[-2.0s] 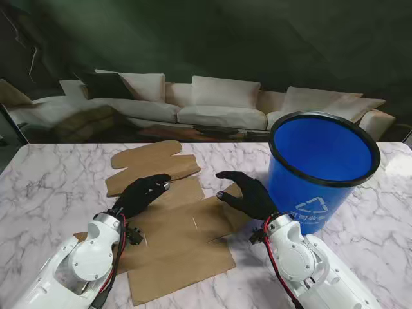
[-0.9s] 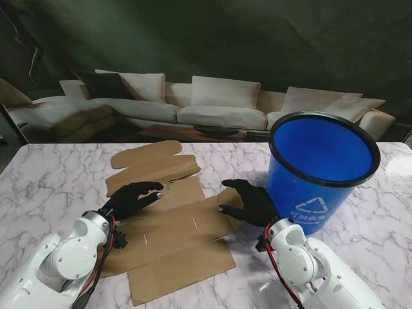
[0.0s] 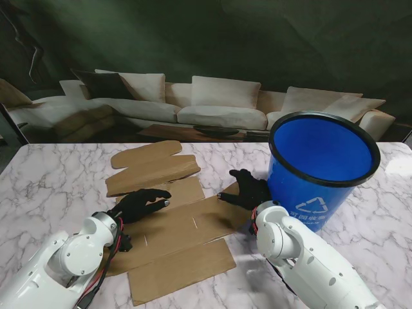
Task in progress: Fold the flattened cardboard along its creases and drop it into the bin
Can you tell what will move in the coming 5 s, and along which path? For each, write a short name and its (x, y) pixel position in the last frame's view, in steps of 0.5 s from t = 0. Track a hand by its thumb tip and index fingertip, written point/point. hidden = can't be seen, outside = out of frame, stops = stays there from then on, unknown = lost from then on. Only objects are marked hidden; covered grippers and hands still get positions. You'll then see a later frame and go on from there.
flattened brown cardboard: (167, 222) (167, 223) (167, 223) (168, 224) (171, 225) (175, 227) (178, 226) stops
left robot hand: (168, 203)/(170, 196) (167, 204)/(169, 198) (167, 208)/(169, 201) (168, 210)/(169, 204) (169, 213)/(171, 207) (173, 218)/(174, 213) (179, 213)/(180, 209) (180, 212)/(180, 208) (179, 212)/(180, 209) (178, 212)/(180, 209) (172, 212)/(174, 205)
right robot hand: (218, 196)/(230, 172) (217, 197)/(231, 174) (218, 196)/(234, 173) (226, 202)/(236, 183) (233, 208)/(239, 191) (238, 218)/(245, 200) (238, 222)/(245, 204) (229, 220)/(237, 204) (220, 210)/(223, 185) (203, 241)/(203, 224) (201, 248)/(201, 236)

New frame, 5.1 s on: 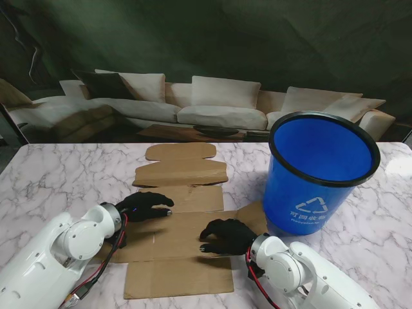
flattened brown cardboard: (180, 223) (178, 222) (178, 222) (177, 221) (177, 221) (178, 220) (179, 219) (180, 218) (180, 217) (178, 212) (178, 211)
left robot hand: (171, 212)/(173, 205) (152, 231)/(158, 216) (131, 261)/(147, 232) (118, 277)/(142, 243) (119, 278)/(143, 246) (128, 275)/(149, 244) (141, 268)/(161, 240) (154, 269)/(174, 250) (153, 275)/(162, 265) (149, 265)/(155, 258) (148, 263)/(150, 251)
right robot hand: (201, 248)/(201, 237) (200, 245)/(200, 233) (199, 245)/(199, 233) (198, 244)/(198, 233) (198, 244)/(198, 232) (199, 243)/(199, 231) (199, 241)/(200, 230) (199, 241)/(199, 230) (199, 242)/(199, 230) (203, 249)/(202, 232) (203, 240)/(202, 220)

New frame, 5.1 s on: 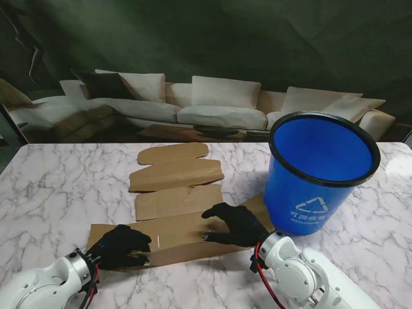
left robot hand: (148, 263)/(149, 250) (148, 262)/(149, 248) (141, 253)/(145, 239) (117, 238)/(126, 226) (81, 239)/(97, 223) (77, 249)/(93, 221) (85, 253)/(98, 216) (94, 248)/(109, 222) (101, 246)/(118, 232) (104, 246)/(120, 235) (110, 244)/(122, 237)
right robot hand: (203, 237)/(202, 216) (204, 251)/(199, 238) (199, 245)/(198, 236) (199, 241)/(201, 231) (201, 235)/(202, 228) (201, 234)/(202, 227) (201, 233)/(202, 227) (201, 230)/(202, 222) (200, 227)/(202, 217) (201, 227)/(200, 217) (204, 230)/(196, 211)

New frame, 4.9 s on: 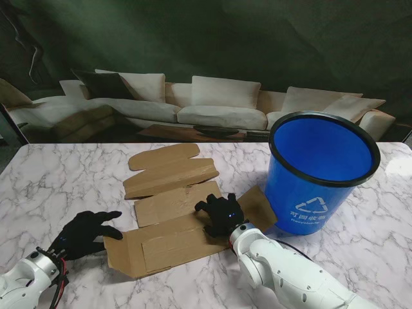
flattened brown cardboard: (180, 210) (180, 209) (182, 207) (182, 205) (177, 203) (173, 204) (179, 207) (173, 217) (169, 216) (178, 219) (180, 220)
left robot hand: (109, 245)/(122, 238) (112, 239)/(122, 232) (114, 231)/(124, 223) (113, 226)/(124, 216) (112, 224)/(121, 216) (110, 226)/(116, 218) (97, 227)/(100, 222) (86, 225)/(90, 214) (93, 211)/(97, 197) (111, 215)/(116, 202) (136, 233)/(141, 222)
right robot hand: (205, 229)/(196, 209) (202, 236)/(200, 221) (198, 256)/(190, 229) (204, 268)/(188, 226) (206, 256)/(191, 222) (202, 241)/(193, 229) (193, 242)/(192, 231) (180, 239)/(180, 220) (172, 223)/(175, 203) stops

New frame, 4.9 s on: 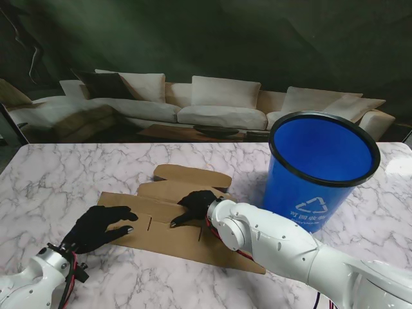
left robot hand: (132, 229)/(137, 218) (143, 241)/(147, 231) (144, 246)/(148, 239) (143, 250)/(145, 244) stops
right robot hand: (171, 225)/(178, 203) (173, 224)/(179, 203) (178, 223)/(182, 203) (182, 209)/(183, 197) (191, 191)/(187, 169) (218, 191)/(206, 170) (219, 191)/(216, 172) (218, 190)/(216, 174) (215, 185)/(212, 167) (211, 180)/(209, 164) (206, 181)/(205, 165)

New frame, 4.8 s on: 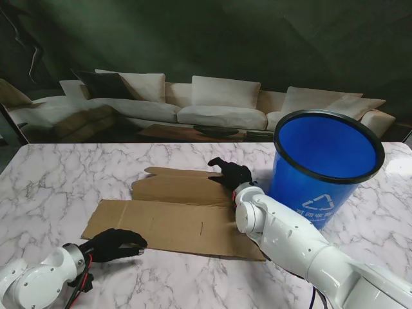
right robot hand: (209, 178)/(209, 164) (202, 187)/(198, 168) (199, 200)/(191, 179) (197, 207)/(190, 175) (195, 200)/(194, 170) (197, 198)/(189, 168) (195, 196)/(191, 159) (199, 195)/(193, 154) (201, 194)/(192, 152) (203, 191)/(195, 148) (204, 189)/(192, 150)

